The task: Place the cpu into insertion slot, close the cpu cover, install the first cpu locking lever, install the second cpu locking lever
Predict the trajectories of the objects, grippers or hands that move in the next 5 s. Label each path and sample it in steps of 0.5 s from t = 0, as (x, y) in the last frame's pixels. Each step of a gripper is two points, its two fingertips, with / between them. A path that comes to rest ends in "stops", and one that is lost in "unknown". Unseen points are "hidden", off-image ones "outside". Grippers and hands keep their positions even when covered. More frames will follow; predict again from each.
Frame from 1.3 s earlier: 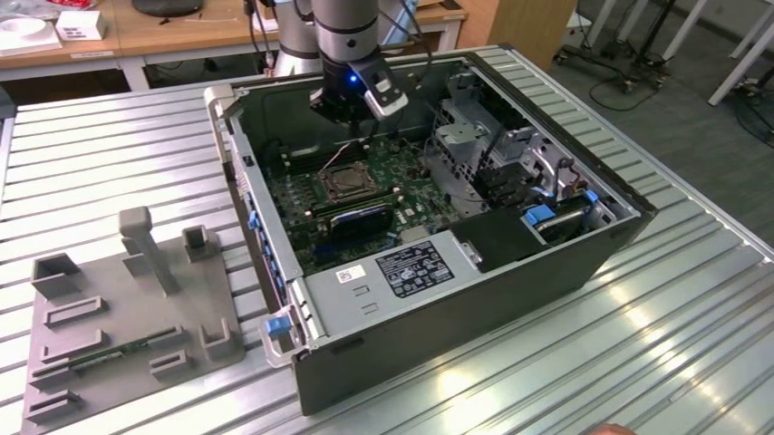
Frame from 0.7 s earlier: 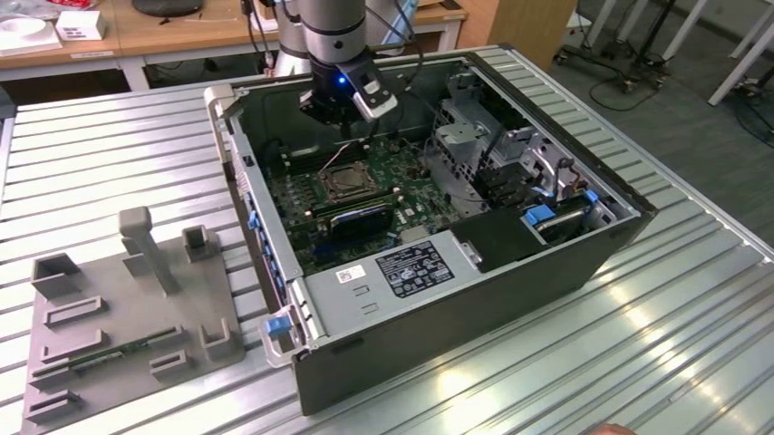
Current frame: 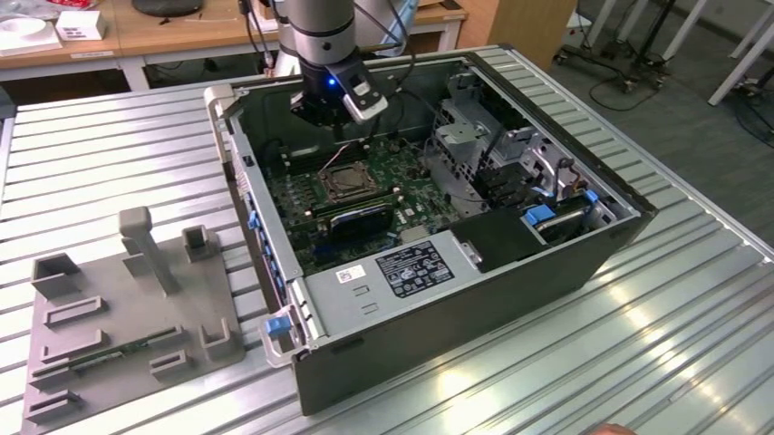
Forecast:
gripper: (341, 139)/(341, 139) (341, 139)/(341, 139) (341, 139)/(341, 139) (338, 139)/(337, 139) (334, 140)/(334, 140) (332, 142)/(332, 142) (332, 146)/(332, 146) (333, 152)/(333, 152) stops

